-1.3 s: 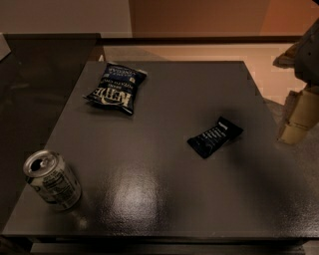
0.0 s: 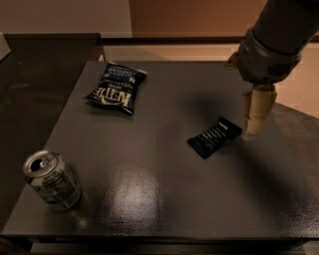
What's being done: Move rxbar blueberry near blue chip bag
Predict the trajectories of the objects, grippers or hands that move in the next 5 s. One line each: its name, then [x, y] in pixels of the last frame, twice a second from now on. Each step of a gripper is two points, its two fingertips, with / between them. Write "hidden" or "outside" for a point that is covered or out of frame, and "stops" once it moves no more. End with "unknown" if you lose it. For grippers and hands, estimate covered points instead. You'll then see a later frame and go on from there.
dark blue snack bar: [215, 137] [215, 137] [215, 137] [215, 137] [216, 139] [217, 140] [218, 142] [218, 142] [210, 128] [198, 112] [185, 105]
robot gripper: [222, 68]/[248, 138] [210, 80]/[245, 147] [201, 95]/[243, 156] [199, 104]/[242, 163] [202, 114]/[237, 161] [206, 124]/[229, 154] [210, 133]/[221, 148] [210, 133]/[221, 148] [204, 120]/[213, 134] [193, 104]/[201, 118] [180, 97]/[187, 111]

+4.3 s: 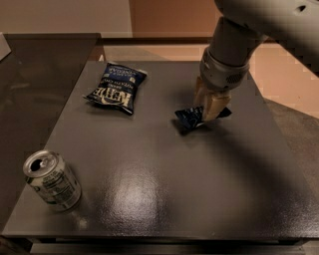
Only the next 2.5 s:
dark blue snack bar: [203, 115] [189, 107] [175, 100] [166, 99] [156, 97] [150, 96]
robot gripper: [197, 107]/[205, 121] [184, 100]/[191, 113] [171, 93]/[177, 106] [162, 92]/[168, 104] [152, 90]/[158, 103] [146, 90]/[152, 102]

